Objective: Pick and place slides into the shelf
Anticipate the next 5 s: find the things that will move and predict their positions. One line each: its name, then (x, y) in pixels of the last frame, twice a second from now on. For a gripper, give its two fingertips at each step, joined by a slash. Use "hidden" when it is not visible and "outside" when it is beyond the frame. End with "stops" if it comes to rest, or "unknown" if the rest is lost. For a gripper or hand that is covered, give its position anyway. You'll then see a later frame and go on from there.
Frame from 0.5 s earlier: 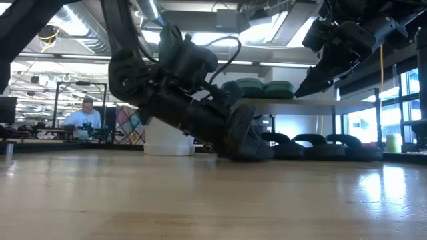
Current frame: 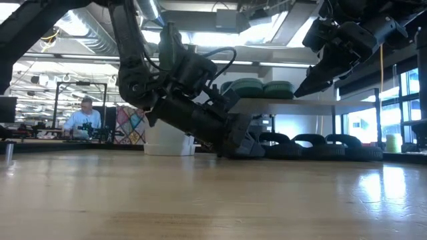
robot's left gripper: (255, 154)/(263, 154) (251, 153)/(260, 153) (252, 152)/(261, 152) (257, 93)/(261, 88) (193, 35)/(192, 27) (147, 50)/(144, 42) (135, 62)/(130, 54) (127, 58)/(122, 50) (118, 61)/(115, 54) stops
robot's right gripper: (301, 87)/(295, 95) (301, 87)/(295, 95) (301, 87)/(295, 95) (299, 84)/(293, 93) (307, 49)/(299, 57) (331, 44)/(323, 54) (338, 51)/(329, 60) (346, 53)/(336, 63) (347, 59)/(337, 68) (343, 47)/(333, 56) (338, 60)/(329, 68)

